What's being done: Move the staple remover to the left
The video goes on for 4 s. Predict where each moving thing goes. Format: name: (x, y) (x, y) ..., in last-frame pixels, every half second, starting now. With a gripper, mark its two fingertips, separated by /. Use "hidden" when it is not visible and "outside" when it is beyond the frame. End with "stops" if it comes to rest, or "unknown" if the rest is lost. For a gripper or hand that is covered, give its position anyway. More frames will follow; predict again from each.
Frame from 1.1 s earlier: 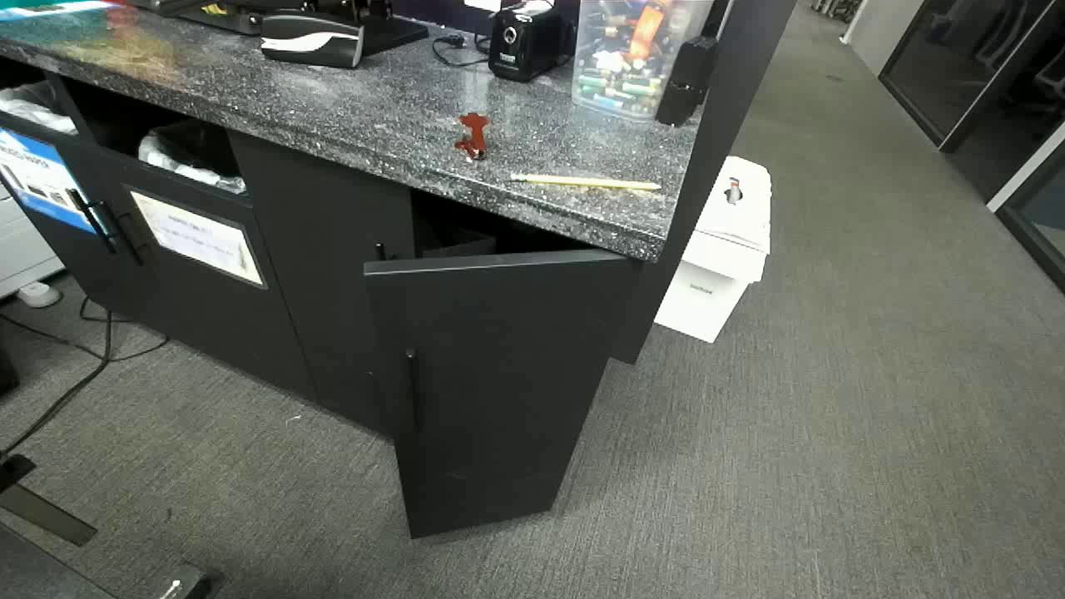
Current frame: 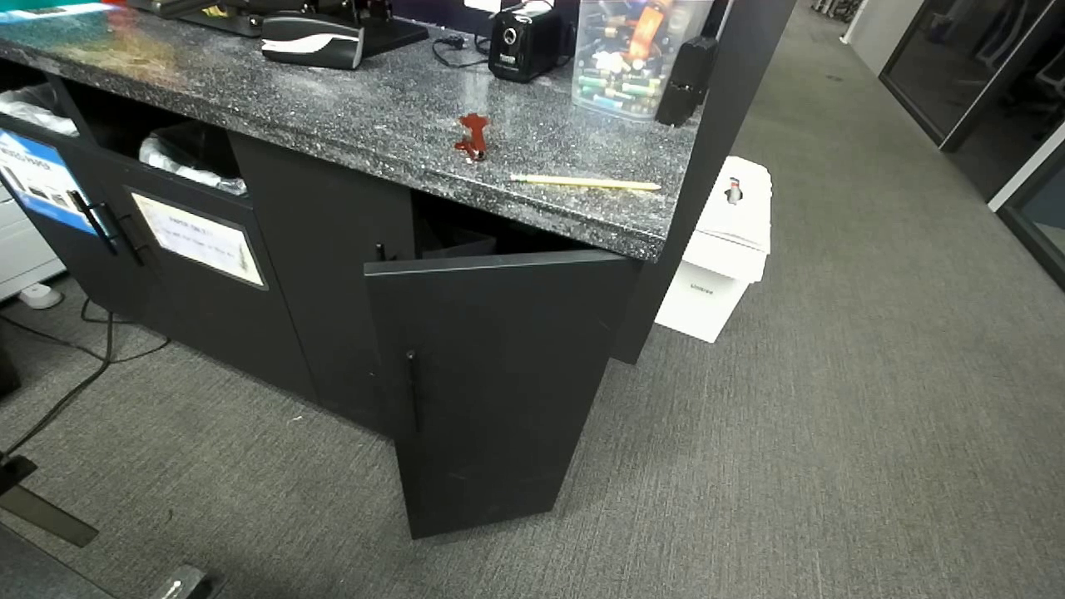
red staple remover: (473, 136) (473, 136) (473, 136) (473, 136) (473, 136) (461, 126) (441, 110) (398, 103) (339, 103)
gripper: outside outside (520, 20)/(427, 2) (516, 108)/(444, 93) (506, 131)/(440, 119) (495, 148)/(452, 141) (474, 148)/(463, 147) (364, 77)/(353, 77) (345, 114)/(335, 114)

